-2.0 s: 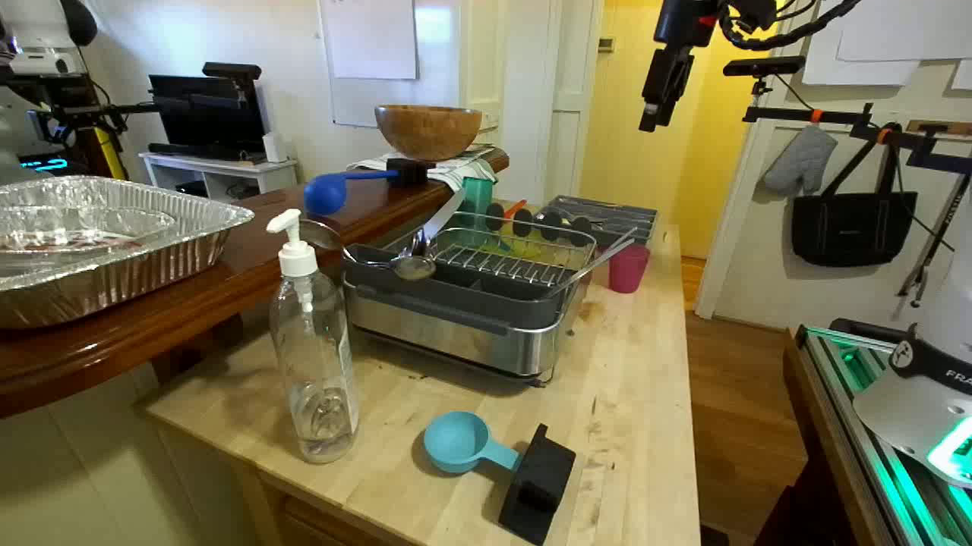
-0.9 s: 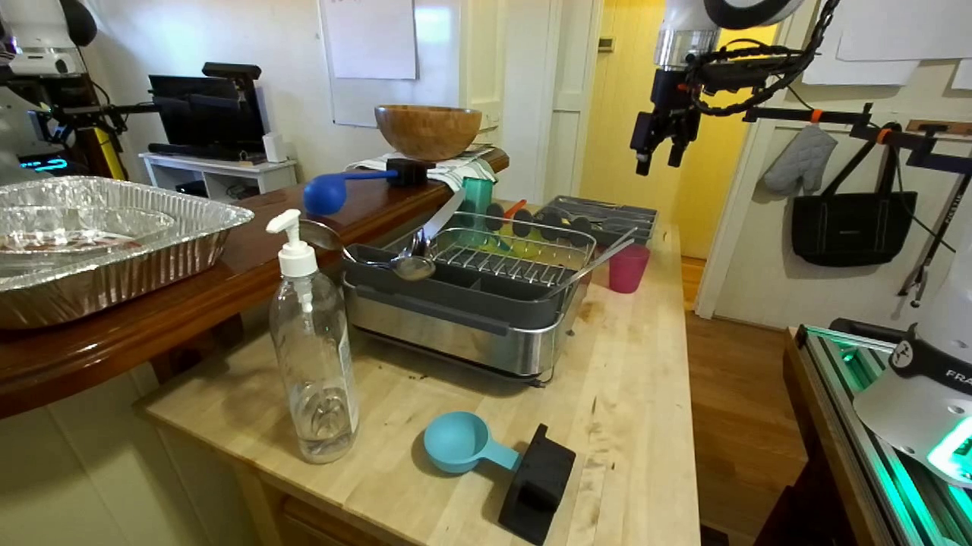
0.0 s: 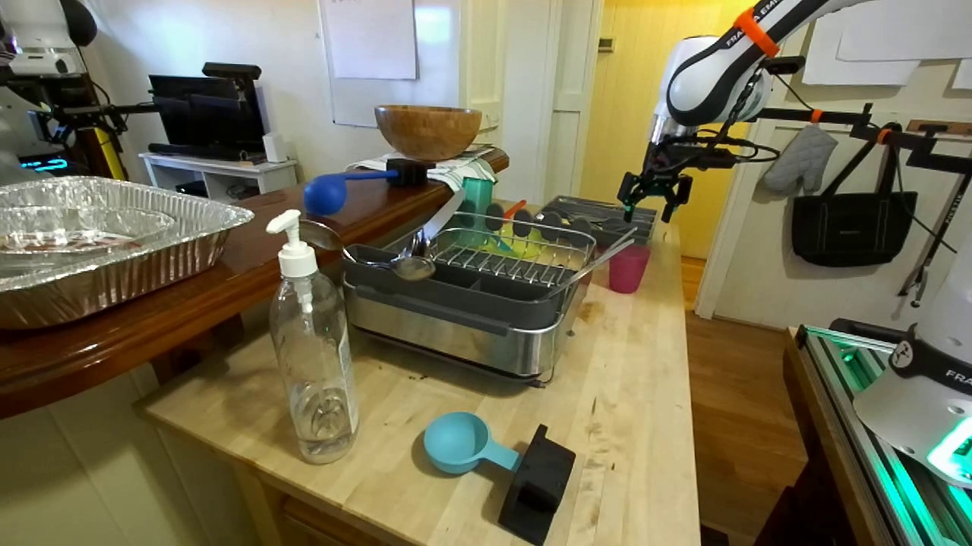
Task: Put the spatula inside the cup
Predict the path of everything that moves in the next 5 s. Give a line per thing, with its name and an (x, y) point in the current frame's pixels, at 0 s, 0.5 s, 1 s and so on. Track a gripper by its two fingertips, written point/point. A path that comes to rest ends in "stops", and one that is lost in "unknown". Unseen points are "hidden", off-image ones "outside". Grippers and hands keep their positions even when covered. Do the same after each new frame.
purple spatula: hidden hidden hidden hidden hidden hidden hidden (612, 225) (629, 205) (660, 197) (672, 204)
gripper: (663, 222)/(628, 222) (661, 224)/(626, 225) (654, 242)/(619, 242) (643, 256)/(609, 255) (629, 263)/(610, 263) (619, 262)/(613, 262) (617, 254)/(611, 254) (618, 226)/(612, 226) (635, 206)/(631, 206) (674, 197)/(673, 196) (685, 202)/(684, 201)

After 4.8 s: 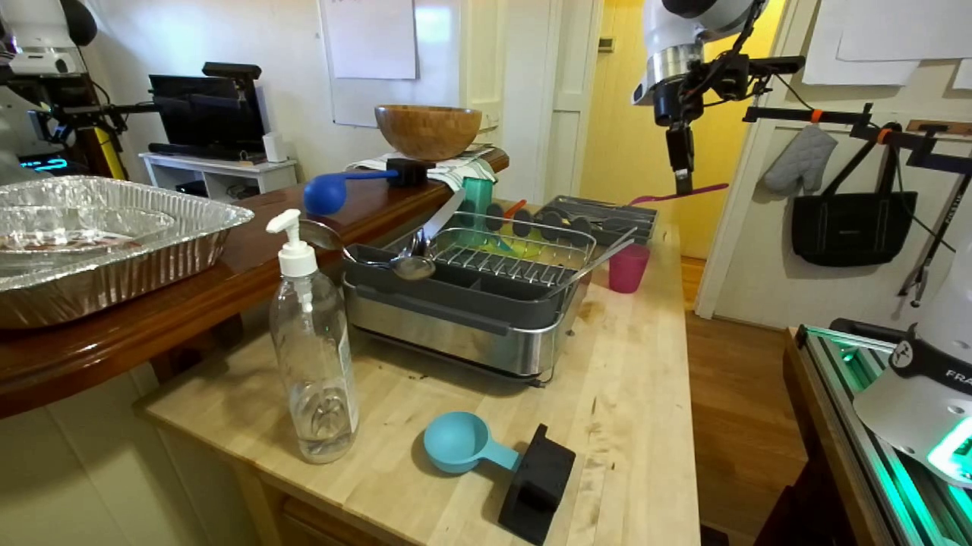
purple spatula: (676, 196) (667, 216) (661, 226) (656, 234) (651, 240) (647, 245) (642, 256) stops
gripper: (687, 196)/(685, 195) (677, 215)/(675, 214) (670, 226)/(668, 226) (664, 232)/(661, 232) (661, 237)/(658, 236) (658, 243)/(655, 242) (657, 242)/(646, 241) (655, 237)/(638, 235) (649, 222)/(634, 222) (651, 205)/(637, 205) (660, 197)/(647, 199)

